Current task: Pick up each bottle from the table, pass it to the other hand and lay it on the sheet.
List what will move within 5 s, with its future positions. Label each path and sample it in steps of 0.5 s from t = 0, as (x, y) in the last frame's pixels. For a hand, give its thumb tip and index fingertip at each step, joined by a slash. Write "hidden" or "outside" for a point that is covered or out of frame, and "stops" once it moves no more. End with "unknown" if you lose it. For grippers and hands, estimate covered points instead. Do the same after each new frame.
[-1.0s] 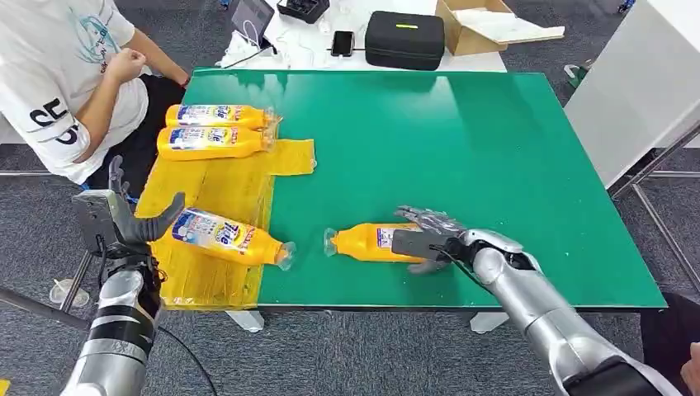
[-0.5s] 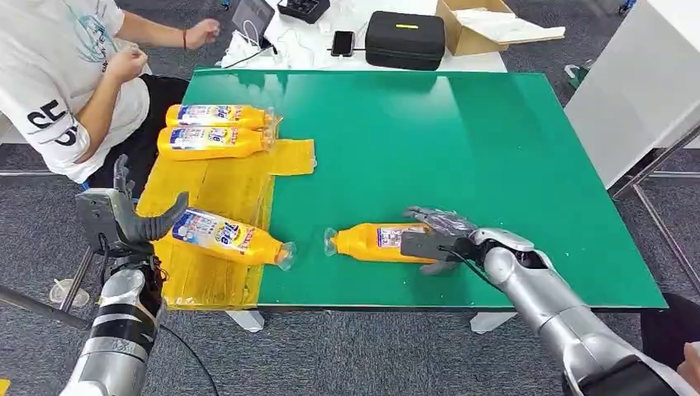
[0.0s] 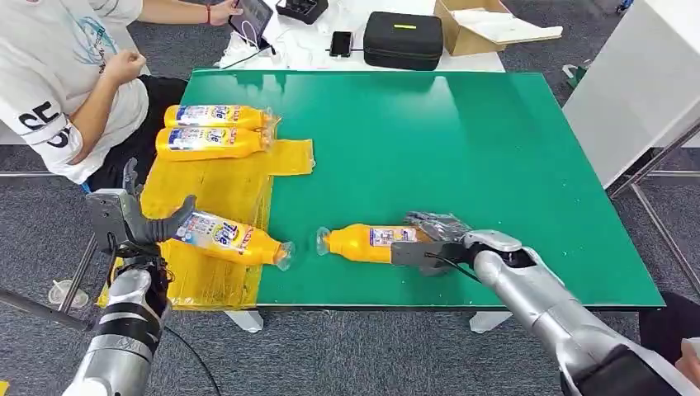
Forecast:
orange detergent bottle: (378, 243) (360, 238) (368, 199) (424, 161) (392, 185) (331, 216) (289, 236) (282, 243) (280, 242) (271, 239) (235, 229)
orange detergent bottle: (226, 237) (226, 237) (226, 237) (223, 233) (212, 198) (205, 172) stops
left robot hand: (192, 197)/(133, 160) (205, 198)/(150, 160) (215, 201)/(163, 164) (231, 200)/(189, 161) (268, 225)/(247, 168) (298, 247)/(291, 179) (305, 253)/(297, 190) (302, 255)/(293, 198) (299, 252)/(288, 204) (290, 248)/(277, 207) (254, 239)/(245, 200)
right robot hand: (419, 269)/(407, 218) (399, 267)/(388, 221) (392, 240)/(402, 191) (421, 211)/(462, 164) (388, 235)/(427, 190) (336, 266)/(364, 218) (302, 284)/(322, 233) (296, 291)/(316, 236) (294, 290)/(318, 227) (299, 285)/(326, 215) (337, 261)/(360, 188)
human hand on the left: (139, 55)/(145, 60) (138, 61)/(145, 67) (138, 60)/(147, 70) (166, 175)/(178, 166) (146, 133)/(162, 133) (124, 71)/(142, 84) outside outside outside outside outside

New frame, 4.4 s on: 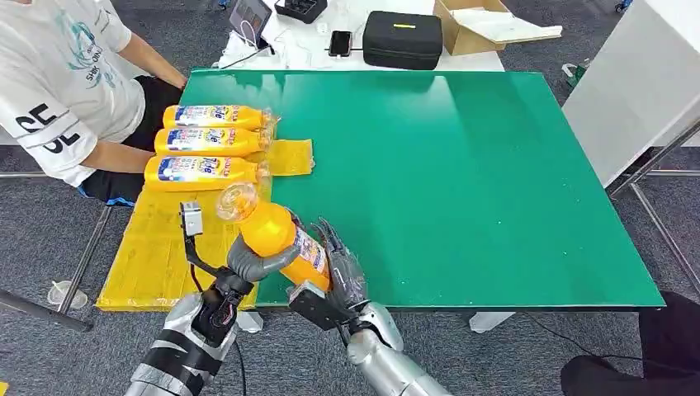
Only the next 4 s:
orange detergent bottle: (278, 241) (242, 231) (206, 222) (178, 217) (183, 228) (187, 230) stops
left robot hand: (297, 249)/(283, 209) (262, 240)/(252, 202) (226, 231)/(220, 194) (198, 227)/(197, 192) (205, 241)/(207, 205) (222, 250)/(220, 199) (223, 248)/(214, 192) (187, 200)/(149, 152) (135, 187)/(54, 154)
right robot hand: (292, 290)/(319, 220) (329, 266)/(353, 194) (366, 241)/(387, 168) (395, 223)/(413, 148) (390, 225)/(402, 154) (379, 227)/(383, 160) (373, 234)/(373, 168) (363, 259)/(368, 185) (365, 269)/(392, 210)
human hand on the right: outside outside outside outside outside outside outside (215, 58)/(219, 47) (231, 42)/(235, 28)
second person's hand: outside outside outside (677, 355)/(663, 358) (689, 358)/(674, 361) (698, 361)/(689, 372) outside outside outside

